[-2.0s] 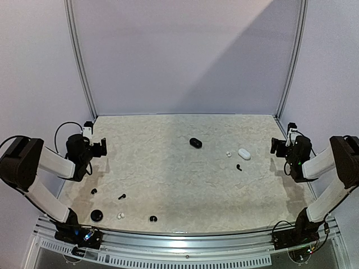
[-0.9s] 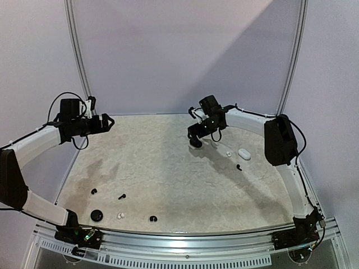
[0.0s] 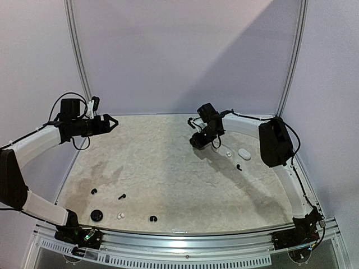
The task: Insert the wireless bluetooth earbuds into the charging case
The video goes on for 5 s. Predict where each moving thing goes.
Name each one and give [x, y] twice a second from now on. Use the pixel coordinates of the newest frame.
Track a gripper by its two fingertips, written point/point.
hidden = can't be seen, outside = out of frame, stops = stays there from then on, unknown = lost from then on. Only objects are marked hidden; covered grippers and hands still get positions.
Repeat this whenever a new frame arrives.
black oval charging case: [196, 143] [158, 112] [145, 111] [141, 111] [144, 115] [146, 119] [145, 121] [145, 121] [145, 122] [146, 125] [148, 125]
robot's left gripper: [104, 126]/[118, 123] [129, 116]/[134, 115] [141, 111]/[142, 112] [142, 111]/[143, 112] [139, 115]/[139, 118] [141, 119]/[141, 123] [142, 119]/[141, 124] [142, 124]/[141, 133] [144, 122]/[143, 126] [143, 126]/[143, 131] [144, 127]/[143, 132]
robot's right gripper: [194, 145]/[200, 142] [165, 121]/[169, 112] [150, 116]/[152, 105] [146, 117]/[149, 105] [154, 122]/[160, 102] [147, 123]/[149, 117] [149, 127]/[149, 123] [149, 127]/[150, 123] [150, 127]/[151, 122] [149, 125]/[151, 117] [151, 119]/[154, 113]

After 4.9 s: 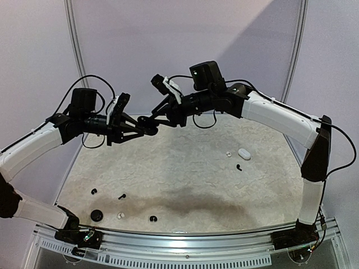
black oval charging case: [148, 126] [148, 123] [146, 120] [133, 126] [121, 136] [118, 142] [118, 143] [119, 145] [119, 147] [122, 151] [129, 160]
black clip earbud: [153, 219] [153, 219] [153, 219] [153, 219] [153, 219] [153, 219] [153, 219] [153, 220] [153, 221] [154, 212] [148, 171]
robot's left gripper: [143, 128]/[143, 133] [144, 125]/[144, 129] [144, 125]/[145, 127] [130, 127]/[131, 130] [117, 142]/[119, 144] [115, 146]/[117, 149] [115, 147]/[117, 150] [116, 148]/[118, 151] [117, 151]/[119, 154] [118, 153]/[120, 157] [127, 164]/[126, 170]
robot's right gripper: [151, 119]/[154, 113] [152, 120]/[155, 113] [160, 106]/[165, 99] [165, 135]/[171, 131] [148, 197]/[150, 191] [151, 209]/[152, 205] [151, 216]/[153, 212] [151, 218]/[153, 214] [152, 224]/[152, 222] [153, 223]/[153, 221] [154, 158]/[155, 155]

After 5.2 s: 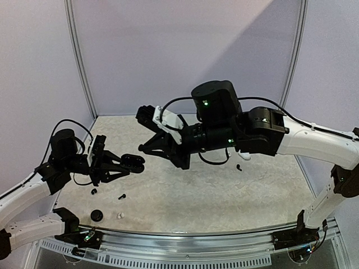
black oval charging case: [133, 164] [136, 164] [137, 164] [137, 162] [137, 160] [135, 147] [133, 136] [133, 132] [132, 131] [138, 137] [154, 140]
black clip earbud: [142, 148] [138, 165] [139, 165] [139, 164] [139, 162] [138, 150] [137, 138] [137, 134] [137, 134] [142, 139] [158, 141]
robot's left gripper: [130, 166]/[129, 172] [133, 166]/[132, 172] [135, 165]/[134, 172] [135, 164]/[134, 171] [135, 162]/[134, 168] [135, 158]/[135, 163] [129, 135]/[128, 139] [131, 136]/[130, 141] [131, 135]/[130, 140] [130, 141]/[133, 160] [101, 143]/[110, 155]
robot's right gripper: [144, 151]/[145, 148] [143, 167]/[143, 164] [144, 168]/[144, 165] [143, 167]/[144, 161] [143, 168]/[145, 158] [153, 149]/[161, 129] [143, 153]/[151, 141] [135, 144]/[139, 137] [135, 143]/[138, 138] [140, 146]/[143, 141] [159, 149]/[162, 144]

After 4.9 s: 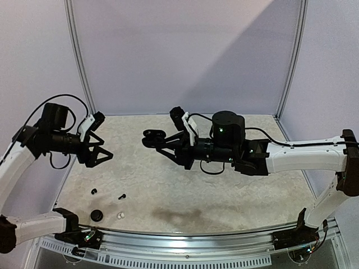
black oval charging case: [154, 139] [158, 144] [159, 147] [159, 148] [160, 150] [160, 151] [158, 158] [150, 166] [147, 165] [145, 166] [143, 182]
black clip earbud: [158, 141] [162, 146] [163, 148] [163, 150] [164, 151] [164, 153] [162, 159] [153, 167] [150, 166] [149, 165] hidden
black clip earbud: [94, 191] [94, 191] [94, 191] [94, 191] [95, 192] [96, 191] [106, 146] [126, 163] [129, 163] [127, 163] [116, 164]
robot's left gripper: [104, 143]/[113, 157] [77, 168]/[84, 171] [83, 186]/[87, 189] [89, 187]/[93, 190] [92, 190]/[94, 192] [94, 190]/[95, 191] [103, 144]/[103, 145] [124, 163]/[124, 165] [129, 163]/[129, 165] [119, 160]/[118, 161] [111, 163]/[110, 165]
robot's right gripper: [157, 148]/[161, 143] [162, 154]/[166, 149] [163, 155]/[166, 151] [163, 157]/[166, 152] [163, 158]/[166, 154] [164, 159]/[167, 155] [163, 166]/[165, 160] [155, 174]/[155, 167] [151, 173]/[152, 166] [151, 173]/[152, 166] [151, 187]/[150, 176]

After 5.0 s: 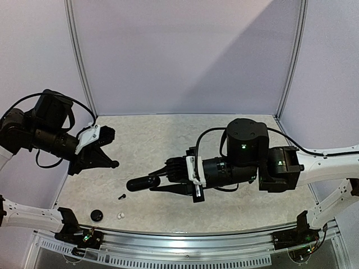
black oval charging case: [143, 183] [148, 175] [162, 164] [176, 167] [177, 168] [177, 168] [171, 154] [141, 138] [135, 139] stops
black clip earbud: [115, 164] [120, 170] [137, 196] [151, 218] [161, 219] stops
robot's left gripper: [111, 164]/[111, 165] [114, 165]/[114, 166] [134, 195]/[134, 196] [149, 217]/[149, 218] [158, 218]/[158, 219] [159, 209]/[158, 217] [129, 162]/[122, 177] [129, 133]/[123, 152] [132, 135]/[127, 148] [137, 138]/[132, 148] [138, 136]/[133, 147]
robot's right gripper: [151, 187]/[150, 176] [154, 176]/[154, 166] [169, 171]/[171, 163] [182, 174]/[185, 167] [182, 174]/[185, 167] [182, 174]/[185, 167] [177, 162]/[179, 155] [146, 145]/[148, 137] [141, 147]/[143, 139] stops

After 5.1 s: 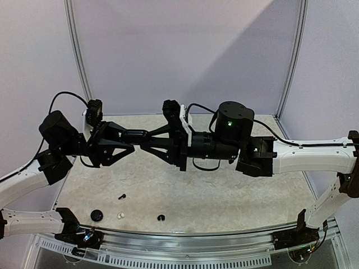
black oval charging case: [136, 137] [138, 140] [139, 142] [140, 146] [139, 151] [139, 152] [140, 153] [141, 154] [141, 158] [142, 158] [145, 156]
robot's left gripper: [138, 135]/[133, 147] [137, 136]/[135, 143] [139, 143]/[138, 150] [139, 145]/[138, 153] [139, 150]/[138, 159] [139, 153]/[138, 161] [139, 155]/[137, 163] [140, 155]/[138, 164] [140, 159]/[139, 168] [141, 159]/[140, 167] [143, 161]/[142, 167]
robot's right gripper: [141, 145]/[144, 137] [141, 145]/[145, 134] [137, 142]/[144, 124] [139, 151]/[144, 136] [140, 155]/[144, 141] [139, 155]/[145, 140] [139, 152]/[146, 137] [140, 151]/[148, 137] [142, 153]/[148, 142] stops

